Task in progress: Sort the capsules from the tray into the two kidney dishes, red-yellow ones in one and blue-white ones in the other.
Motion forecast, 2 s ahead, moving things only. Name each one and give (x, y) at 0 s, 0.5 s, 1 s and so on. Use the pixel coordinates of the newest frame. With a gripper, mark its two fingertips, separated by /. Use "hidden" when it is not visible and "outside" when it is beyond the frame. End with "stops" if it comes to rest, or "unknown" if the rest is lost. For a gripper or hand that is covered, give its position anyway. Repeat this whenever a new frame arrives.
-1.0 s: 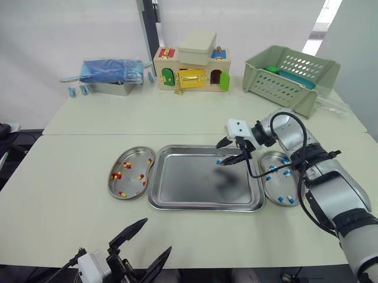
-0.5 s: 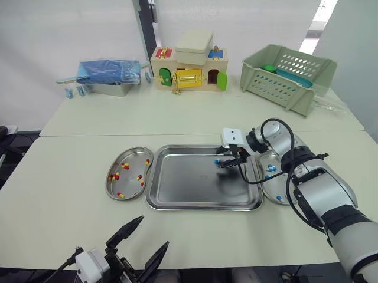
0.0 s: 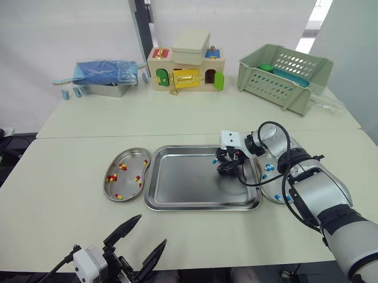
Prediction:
blue-white capsule: (214, 162) (216, 159) (222, 153) (267, 162) (276, 168)
left gripper: (141, 215)/(167, 239) (142, 215)/(167, 240) (144, 215)/(168, 241) (155, 213)/(174, 246) (158, 211)/(174, 247)
right gripper: (216, 156)/(217, 169) (215, 155)/(216, 165) (221, 151)/(222, 156) (267, 161)/(267, 165) (279, 165)/(277, 173)

